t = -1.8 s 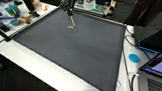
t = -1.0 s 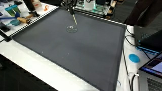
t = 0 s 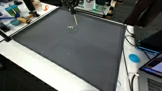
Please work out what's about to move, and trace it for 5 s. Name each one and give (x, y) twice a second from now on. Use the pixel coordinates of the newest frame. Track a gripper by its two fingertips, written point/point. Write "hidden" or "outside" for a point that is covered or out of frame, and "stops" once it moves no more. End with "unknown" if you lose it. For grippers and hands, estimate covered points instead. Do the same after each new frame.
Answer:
thin wooden stick: (75, 19) (73, 18) (72, 16) (72, 13) (73, 12) (74, 15) (74, 19) (73, 22) (72, 24) stops
gripper: (74, 15)/(75, 14) (72, 13)/(73, 13) (70, 11)/(71, 11) (70, 8)/(72, 8) (72, 6)/(74, 6) (72, 9)/(73, 9) (73, 15)/(74, 16) (72, 19)/(73, 19) (72, 21)/(73, 22) stops

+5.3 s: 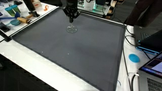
thin wooden stick: (72, 25) (69, 23) (69, 25) (69, 27) (68, 29) (67, 26) (66, 21) (70, 14) (73, 10) stops
gripper: (71, 21)/(72, 22) (68, 18)/(70, 18) (68, 21)/(70, 21) (68, 25)/(69, 26) (67, 26)/(68, 26) (65, 23)/(67, 24) (65, 16)/(67, 17) (68, 8)/(70, 8) (71, 2)/(73, 2) (73, 1)/(75, 1) (71, 3)/(73, 3)

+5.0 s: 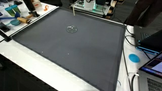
thin wooden stick: (74, 10) (73, 12) (73, 13) (73, 13) (73, 14) (73, 16) (74, 19) (75, 20) (75, 19) (74, 15) (75, 10)
gripper: (71, 3)/(73, 3) (72, 6)/(73, 6) (71, 7)/(73, 7) (71, 8)/(72, 8) (71, 9)/(73, 9) (71, 12)/(73, 11) (72, 16)/(74, 15) (73, 16)/(74, 16) (73, 15)/(74, 15) (72, 11)/(74, 11) (73, 5)/(74, 5)

